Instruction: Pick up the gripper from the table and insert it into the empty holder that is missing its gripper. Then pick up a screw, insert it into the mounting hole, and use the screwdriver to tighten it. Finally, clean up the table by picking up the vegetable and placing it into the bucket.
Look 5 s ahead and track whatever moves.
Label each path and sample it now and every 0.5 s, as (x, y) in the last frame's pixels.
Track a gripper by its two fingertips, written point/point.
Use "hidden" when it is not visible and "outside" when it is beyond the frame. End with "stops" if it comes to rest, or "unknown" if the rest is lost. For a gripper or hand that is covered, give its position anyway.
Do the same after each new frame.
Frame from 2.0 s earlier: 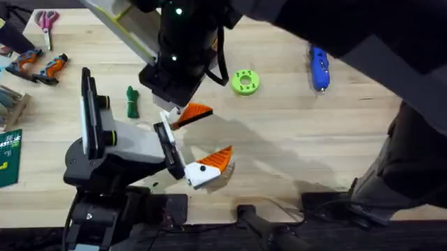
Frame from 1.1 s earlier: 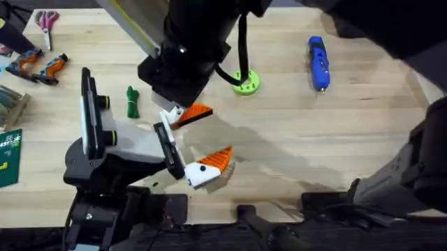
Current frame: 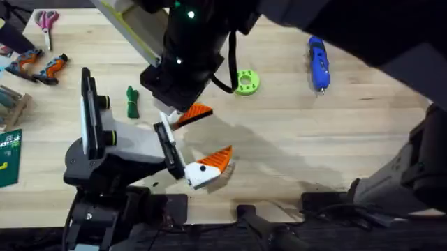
small black screw: hidden hidden hidden hidden hidden hidden hidden hidden (179, 112) (179, 112) (186, 130)
robot's left gripper: (214, 113)/(233, 147) (214, 113)/(233, 147) (214, 113)/(233, 147) (214, 113)/(233, 147) (214, 113)/(233, 147) (215, 114)/(233, 148) (215, 114)/(233, 148) (215, 114)/(233, 148) (215, 114)/(233, 148) (215, 114)/(233, 148) (223, 130)/(223, 130)
robot's right gripper: (173, 104)/(173, 104) (172, 104)/(172, 104) (173, 104)/(173, 104) (173, 104)/(173, 104) (174, 106)/(174, 106) (173, 108)/(173, 108) (178, 109)/(178, 109) (174, 116)/(182, 107) (160, 92)/(189, 65) outside (301, 7)/outside

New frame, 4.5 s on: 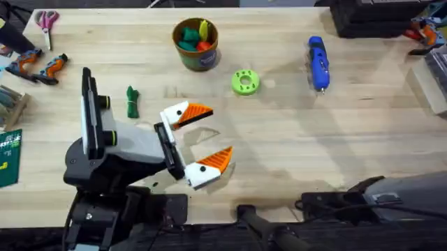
small black screw: (179, 112) (186, 130) stops
blue electric screwdriver: (319, 64) (319, 64) (319, 64) (319, 64) (319, 64) (320, 64) (320, 65) (323, 66) (361, 48) (355, 43) (318, 48)
robot's left gripper: (215, 114)/(233, 148) (223, 130)/(223, 130) stops
robot's right gripper: outside (301, 7)/outside (317, 60)/(361, 55) (332, 69)/(368, 74) (317, 50)/(346, 50) (305, 57)/(331, 58) (314, 58)/(322, 58) (319, 59)/(319, 59) (354, 26)/(354, 26) (383, 3)/(383, 3) outside

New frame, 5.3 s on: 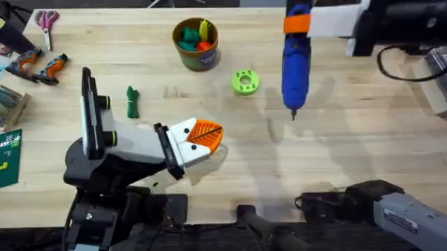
blue electric screwdriver: (296, 50) (284, 36) (252, 31) (186, 46) (175, 51) (164, 56) (161, 61) (159, 63) (158, 64) (157, 54) (156, 35)
robot's right gripper: (288, 22)/(288, 22) (282, 6)/(282, 6) (243, 3)/(243, 3) (170, 41)/(170, 41) (148, 51)/(148, 51) (148, 51)/(148, 51) (144, 59)/(144, 59) (144, 60)/(144, 60) (144, 62)/(144, 62) (144, 62)/(144, 62) (116, 8)/(116, 8)

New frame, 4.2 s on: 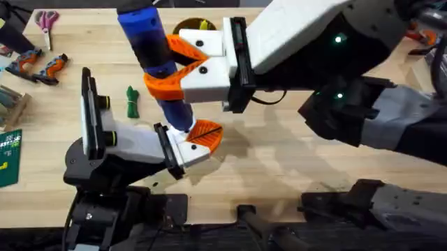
small black screw: (186, 130) (186, 130) (186, 130) (186, 130) (186, 130) (186, 130) (186, 130) (186, 130) (186, 130) (186, 130) (172, 107)
blue electric screwdriver: (158, 66) (156, 47) (155, 28) (210, 36) (264, 45) (297, 51) stops
robot's left gripper: (223, 130)/(223, 130) (223, 130)/(223, 130) (223, 130)/(223, 130) (223, 130)/(223, 130) (223, 130)/(223, 130) (223, 130)/(223, 130) (223, 130)/(223, 130) (223, 130)/(223, 130) (223, 130)/(223, 130) (223, 129)/(223, 130) (209, 105)/(231, 138)
robot's right gripper: (144, 62)/(144, 62) (142, 58)/(142, 58) outside outside (284, 24)/(284, 24) (289, 50)/(289, 50) (290, 57)/(290, 55) (289, 62)/(293, 33) (302, 27)/outside (327, 10)/(370, 1) (341, 23)/(386, 18)

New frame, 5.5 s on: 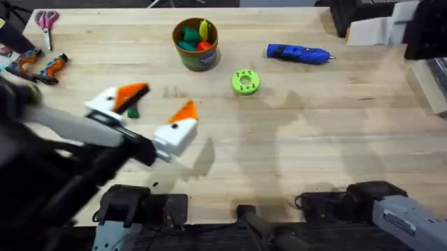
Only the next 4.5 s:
green toy vegetable: (133, 102) (133, 102) (133, 102) (133, 102) (133, 103) (132, 103) (153, 21) (182, 2) (193, 19) (197, 33)
robot's left gripper: (152, 88)/(192, 101) (120, 72)/(166, 77) (105, 82)/(145, 80) (110, 91)/(143, 86) (123, 103)/(147, 98) (134, 101)/(134, 101) (153, 4)/(153, 4) outside (200, 20)/(200, 20) (187, 25)/(214, 25)
robot's right gripper: (355, 33)/(402, 30) (361, 34)/(408, 34) (361, 33)/(409, 33) (361, 33)/(409, 33) (361, 33)/(409, 33) (361, 33)/(409, 33) (361, 35)/(408, 34) (360, 43)/(407, 42) stops

